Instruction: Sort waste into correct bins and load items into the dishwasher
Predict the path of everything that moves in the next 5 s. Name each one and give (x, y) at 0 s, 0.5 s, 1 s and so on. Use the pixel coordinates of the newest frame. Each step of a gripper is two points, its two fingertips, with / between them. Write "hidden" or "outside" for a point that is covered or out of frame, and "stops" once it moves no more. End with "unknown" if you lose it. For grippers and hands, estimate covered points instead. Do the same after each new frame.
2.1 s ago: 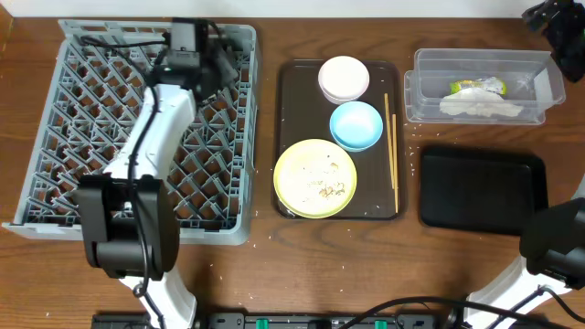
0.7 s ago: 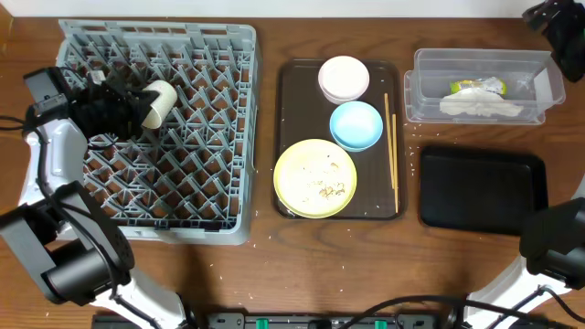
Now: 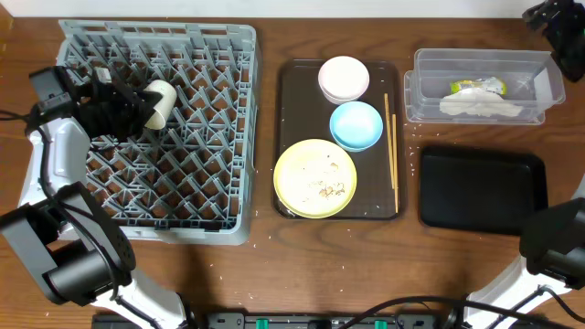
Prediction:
grey dish rack: (140, 133) (129, 143) (115, 154) stops
white cup: (157, 104) (137, 130) (126, 143) (122, 129) (133, 122) (128, 125) (124, 135) (116, 158) (109, 179) (106, 187) (106, 187)
left gripper: (162, 95)/(154, 112) (137, 113)/(125, 133) (124, 126)/(113, 147) (120, 111)/(110, 136) (136, 103)/(124, 130) (131, 107)/(123, 135) (123, 118)/(120, 147) (113, 138)/(105, 169) (100, 157)/(85, 184) (101, 163)/(80, 190) (82, 162)/(62, 191)

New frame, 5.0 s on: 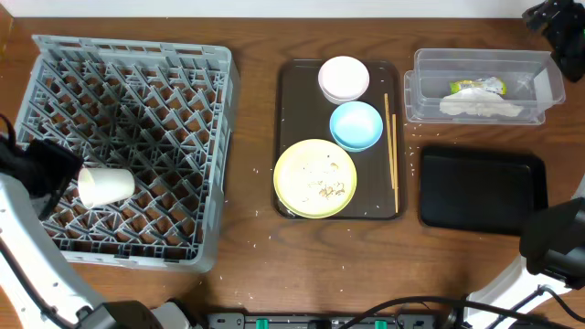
white cup: (106, 187) (105, 188) (104, 188) (102, 188) (116, 140) (115, 135) (118, 136) (114, 136) (102, 145) (95, 153) (94, 154)
left gripper: (82, 162)/(62, 191) (90, 167)/(69, 191) (101, 169)/(80, 188) (111, 171)/(89, 186) (112, 122)/(97, 144) (109, 109)/(93, 134) (122, 112)/(104, 134) (125, 113)/(102, 136) (115, 118)/(94, 140) (109, 123)/(89, 143) (150, 85)/(138, 108)

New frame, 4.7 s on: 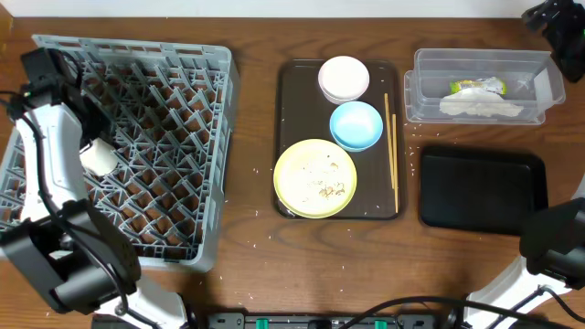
light blue bowl: (356, 126) (356, 126) (356, 126) (356, 126) (356, 126) (357, 125) (363, 118) (291, 67) (170, 62) hidden hidden
left gripper: (108, 124)/(88, 144) (177, 59)/(172, 84) (304, 69)/(303, 93) (339, 94)/(334, 120) (339, 105)/(333, 129) (345, 113)/(337, 134) (349, 104)/(341, 126) (279, 58)/(274, 80) (160, 56)/(156, 73) (101, 69)/(94, 81) (97, 66)/(90, 78)

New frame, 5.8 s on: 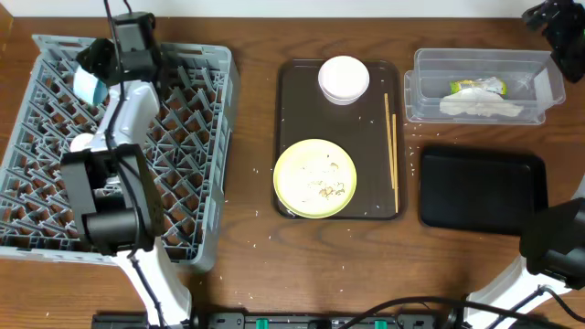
light blue bowl: (91, 84) hidden (112, 92) (112, 92) (122, 102) hidden (120, 101) stops
pale pink bowl: (344, 80) (344, 80) (344, 80) (344, 80) (344, 80) (344, 80) (344, 80) (343, 82) (340, 93) (324, 91) (254, 57)
left gripper: (90, 62)/(82, 71) (107, 73)/(97, 83) (107, 70)/(92, 86) (114, 79)/(97, 101) (122, 85)/(102, 107) (200, 11)/(197, 35) (293, 54)/(291, 79) (337, 81)/(334, 106) (333, 90)/(329, 115) (316, 81)/(312, 104) (249, 44)/(243, 66)

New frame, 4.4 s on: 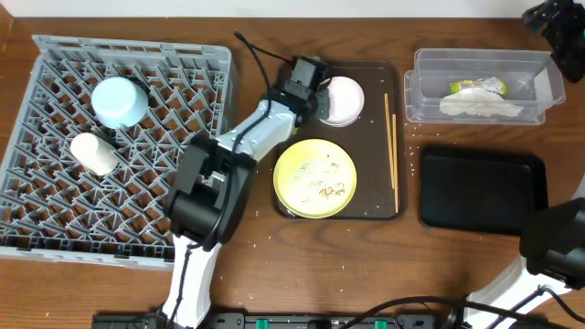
pale pink bowl: (338, 101) (267, 55) (203, 65) (138, 76) (103, 67) (64, 69) (17, 99) (3, 110) (0, 116) (3, 121) (14, 121)
left gripper: (329, 90)/(325, 113) (261, 42)/(256, 66) (197, 50)/(191, 68) (133, 59)/(126, 70) (97, 47)/(90, 58) (55, 46)/(47, 58) (10, 75)/(7, 90) (1, 89)/(0, 103) (0, 95)/(0, 109) (1, 99)/(0, 113) (10, 96)/(5, 107)

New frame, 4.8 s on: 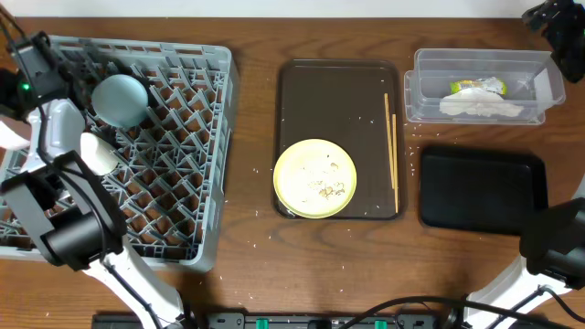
pale pink bowl: (7, 126) (23, 112) (37, 102) (47, 107) (56, 112) (58, 113) (60, 116) (64, 118) stops
left gripper: (4, 103)/(0, 115) (19, 86)/(13, 95) (34, 71)/(25, 80) (47, 69)/(33, 84) (60, 68)/(42, 87) (44, 85)/(33, 109) (49, 100)/(41, 128) (49, 84)/(42, 113) (40, 54)/(33, 81) (34, 36)/(27, 63) (33, 32)/(26, 59)
right gripper: (524, 15)/(533, 29) (524, 15)/(533, 29) (524, 15)/(533, 29) (524, 15)/(533, 29) (524, 15)/(533, 29) (524, 15)/(533, 29) (524, 15)/(533, 29) (524, 15)/(533, 29) (524, 15)/(533, 29) (524, 14)/(534, 29) (458, 27)/(463, 47)

